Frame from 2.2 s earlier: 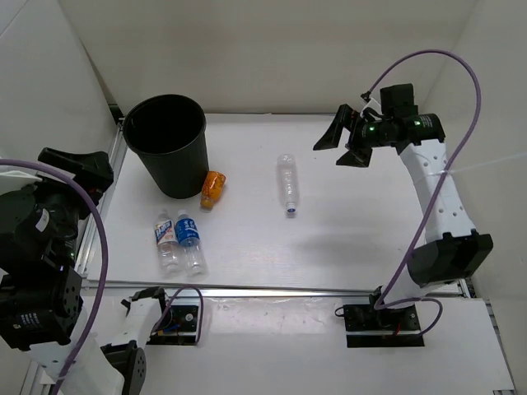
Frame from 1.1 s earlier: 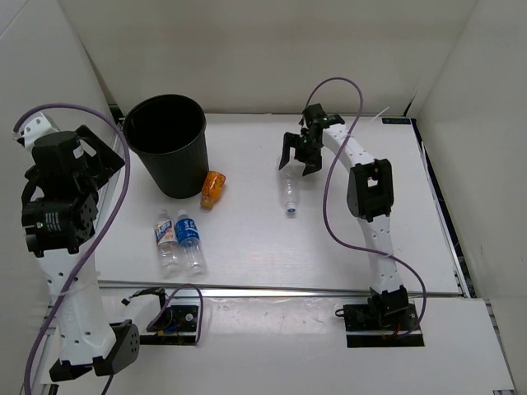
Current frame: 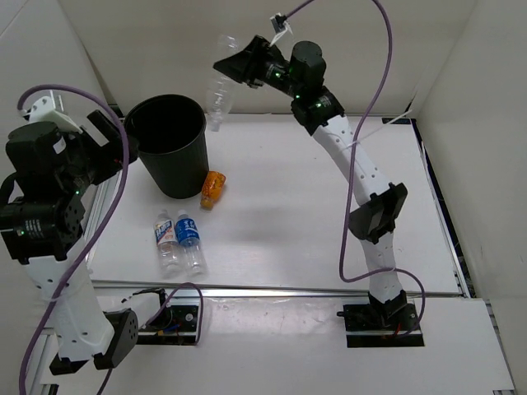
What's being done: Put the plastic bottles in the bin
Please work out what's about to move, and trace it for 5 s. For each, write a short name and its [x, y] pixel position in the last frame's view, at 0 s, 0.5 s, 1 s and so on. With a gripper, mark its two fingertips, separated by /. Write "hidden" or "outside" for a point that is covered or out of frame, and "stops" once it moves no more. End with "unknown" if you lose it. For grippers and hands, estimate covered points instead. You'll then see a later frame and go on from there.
clear unlabeled bottle: [221, 82] [195, 86] [166, 112] hidden hidden hidden hidden hidden hidden hidden hidden
small orange bottle: [212, 189] [212, 189] [212, 189] [212, 189] [212, 189] [212, 189] [212, 189] [216, 182] [229, 157] [216, 125] [180, 107]
robot's left gripper: [103, 159]/[135, 140] [127, 165]/[157, 151] [132, 166]/[162, 153] [101, 160]/[135, 144] [101, 184]/[132, 164] [106, 196]/[134, 174] [108, 203]/[136, 180] [109, 203]/[137, 181] [109, 203]/[137, 181] [119, 200]/[148, 181] [130, 188]/[160, 173]
robot's right gripper: [215, 66]/[224, 69] [181, 81]/[194, 75] [169, 90]/[191, 76] [266, 75]/[282, 93] [233, 166]/[248, 181] [219, 176]/[232, 189] [208, 178]/[220, 191] [208, 182]/[216, 191] [228, 186]/[237, 195] [215, 92]/[221, 96] [175, 93]/[186, 89]

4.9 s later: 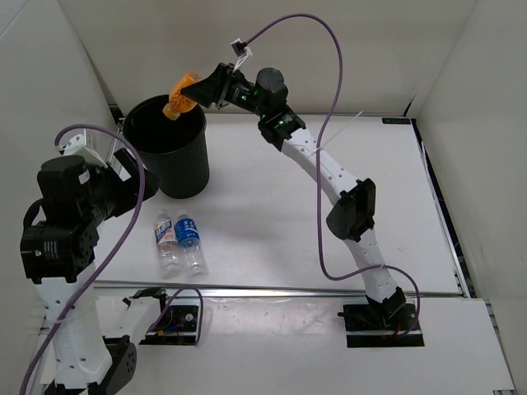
small orange bottle: [183, 95] [172, 137] hidden hidden hidden hidden hidden hidden hidden hidden hidden
white-label bottle: [167, 242] [167, 242] [167, 242] [167, 242] [167, 242] [168, 242] [169, 241] [138, 167] [145, 114] [176, 138] [175, 142]
blue-label bottle: [190, 242] [190, 242] [190, 242] [190, 242] [190, 242] [196, 241] [206, 239] [212, 238] stops
robot's left gripper: [129, 193]/[158, 177] [128, 187]/[158, 170] [149, 211]/[173, 194] [158, 234]/[180, 217] [155, 242]/[178, 225] [155, 249]/[178, 232] [160, 251]/[177, 238] [132, 189]/[148, 171] [130, 113]/[149, 94] [98, 146]/[124, 121] [88, 213]/[117, 188]
robot's right gripper: [183, 89]/[192, 88] [176, 102]/[194, 95] [254, 28]/[273, 30] [265, 53]/[280, 57] [272, 62]/[286, 67] [280, 66]/[294, 70] [291, 67]/[305, 74] [292, 79]/[307, 85] [291, 80]/[307, 85] [282, 113]/[300, 112] [222, 212]/[241, 203]

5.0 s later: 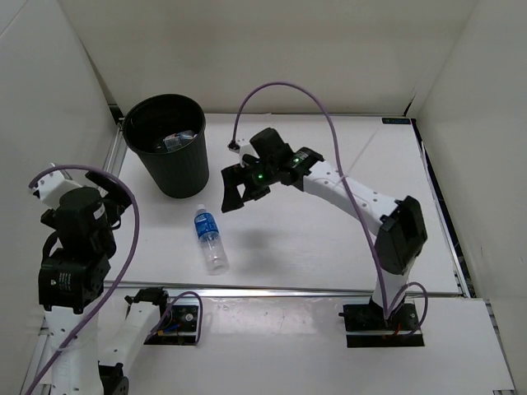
blue-label bottle: [211, 239] [205, 238] [209, 234] [206, 238] [210, 236] [208, 240] [210, 237] [209, 226] [198, 169] [169, 113] [163, 124]
robot's left gripper: [88, 211]/[116, 185] [76, 224]/[109, 201] [86, 224]/[121, 205] [142, 241]/[167, 223] [195, 255]/[206, 233] [198, 238]/[208, 213] [199, 242]/[211, 218] [203, 242]/[214, 224] [191, 183]/[207, 169] [138, 85]/[163, 71] [127, 106]/[157, 90]
robot's right gripper: [223, 210]/[242, 200] [196, 240]/[217, 231] [196, 241]/[217, 233] [199, 215]/[222, 206] [231, 160]/[257, 153] [254, 151]/[279, 147] [274, 139]/[298, 137] [286, 135]/[309, 135] [286, 133]/[308, 136] [283, 133]/[304, 137] [290, 134]/[311, 138]

